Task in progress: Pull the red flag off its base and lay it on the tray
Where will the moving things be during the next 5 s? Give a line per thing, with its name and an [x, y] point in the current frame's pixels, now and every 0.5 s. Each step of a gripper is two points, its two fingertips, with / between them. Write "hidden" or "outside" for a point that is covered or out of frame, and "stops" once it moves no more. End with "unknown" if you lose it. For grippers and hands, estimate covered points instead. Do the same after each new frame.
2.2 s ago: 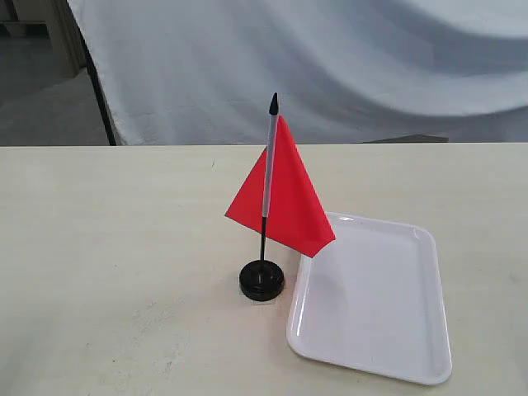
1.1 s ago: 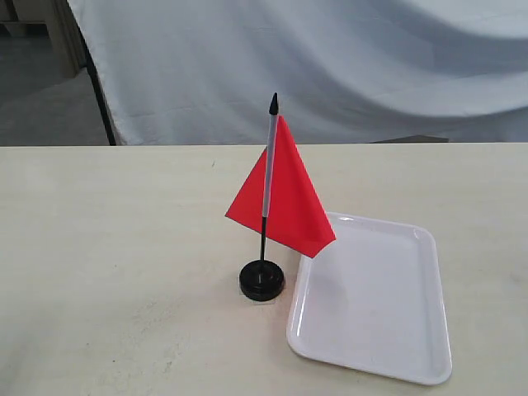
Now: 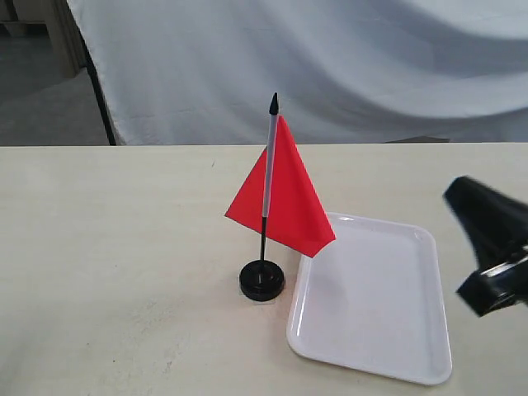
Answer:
red flag on a thin pole: [280, 195] [280, 195] [280, 195] [277, 194] [264, 190] [263, 188] [293, 190] [403, 212] [376, 299] [359, 310] [357, 309]
robot's right gripper: [448, 186]/[448, 186] [278, 295]/[278, 295] [295, 278]/[295, 278] [245, 261]/[311, 226] [240, 220]/[306, 191] [263, 206]/[269, 203] [264, 188]/[268, 186] [396, 217]/[401, 216] [374, 278]/[379, 278] [351, 280]/[407, 272] [415, 254]/[415, 254]

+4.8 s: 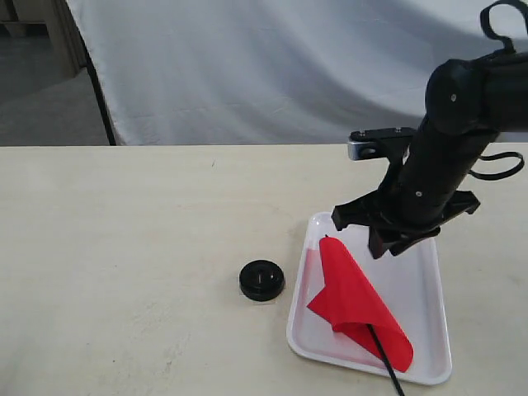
robot's right gripper: [376, 248]/[394, 245] [490, 265]/[490, 265] outside outside outside outside outside outside outside stops

